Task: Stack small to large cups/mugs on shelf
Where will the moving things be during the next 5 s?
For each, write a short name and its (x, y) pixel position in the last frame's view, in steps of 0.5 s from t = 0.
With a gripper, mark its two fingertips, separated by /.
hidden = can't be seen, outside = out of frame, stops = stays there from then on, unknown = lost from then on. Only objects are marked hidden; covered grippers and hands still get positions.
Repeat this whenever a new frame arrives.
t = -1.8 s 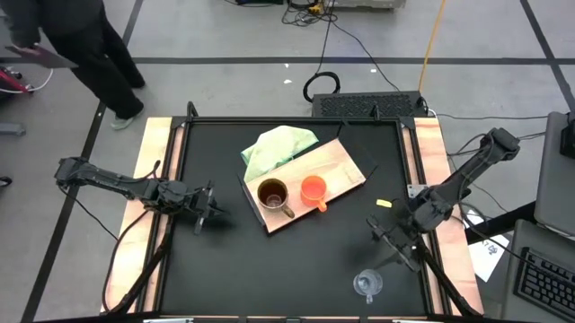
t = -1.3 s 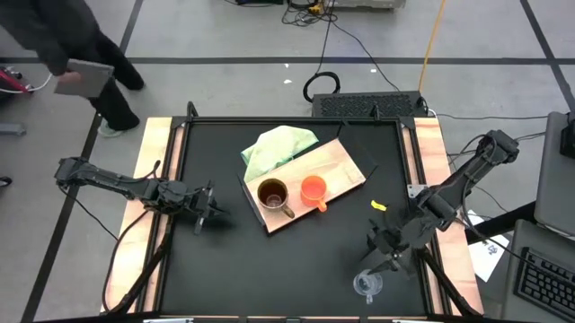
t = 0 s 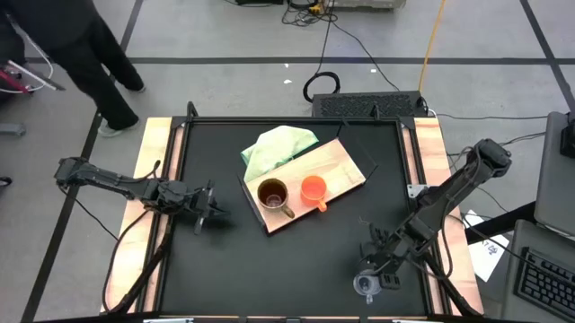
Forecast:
clear glass cup: (367, 284) (367, 284) (367, 284) (368, 283) (369, 283) (369, 281) (365, 279) (364, 272) (364, 269) (365, 264) (366, 258)
right gripper: (355, 272)/(367, 280) (353, 272)/(366, 282) (352, 273)/(365, 282) (355, 275)/(364, 280) (360, 276)/(364, 279) (360, 274)/(364, 276) (358, 271)/(361, 274) (358, 263)/(362, 266) (358, 259)/(362, 262) (361, 253)/(363, 257) (363, 246)/(365, 249)

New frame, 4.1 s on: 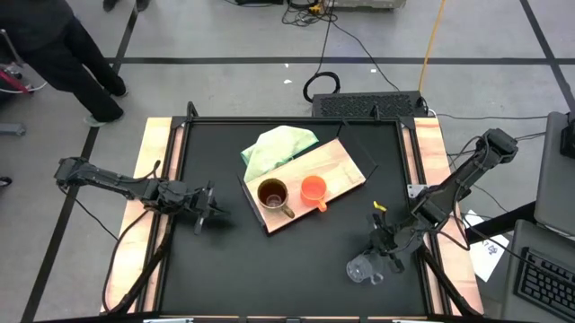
clear glass cup: (364, 269) (366, 263) (366, 256) (366, 247) (366, 239) (362, 220) (358, 200) (355, 180) (351, 166) (346, 158) (345, 163)
right gripper: (358, 259)/(362, 262) (361, 252)/(364, 255) (363, 244)/(365, 248) (363, 235)/(365, 238) (364, 225)/(365, 229) (362, 205)/(363, 209) (359, 186)/(360, 190) (355, 167)/(356, 171) (351, 154)/(351, 157) (344, 147)/(344, 151) (343, 152)/(343, 155)

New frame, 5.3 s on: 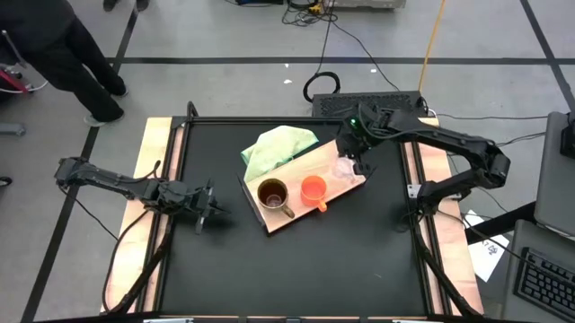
clear glass cup: (345, 167) (342, 172) (341, 173) (341, 174) stops
right gripper: (342, 156)/(342, 160) (339, 161)/(339, 165) (338, 163)/(339, 166) (338, 164)/(339, 168) stops

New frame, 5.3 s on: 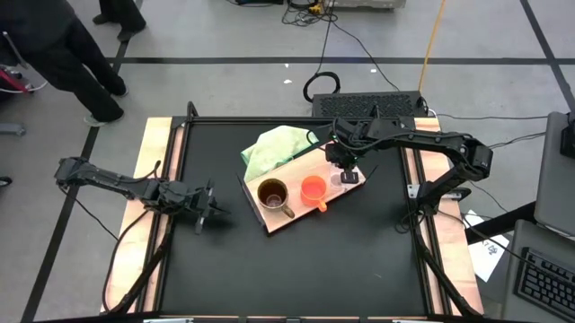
left gripper: (231, 212)/(230, 214) (231, 212)/(230, 214) (231, 212)/(230, 214) (231, 212)/(230, 214) (231, 212)/(230, 214) (232, 206)/(231, 208) (233, 202)/(232, 204) (233, 201)/(232, 203) (233, 201)/(233, 203) (233, 201)/(233, 202) (232, 194)/(232, 196)
right gripper: (335, 164)/(339, 172) (333, 161)/(340, 174) (336, 153)/(343, 166) (340, 144)/(347, 159) (361, 154)/(361, 176) (360, 180)/(360, 187) (358, 201)/(358, 203) (358, 211)/(358, 212) stops

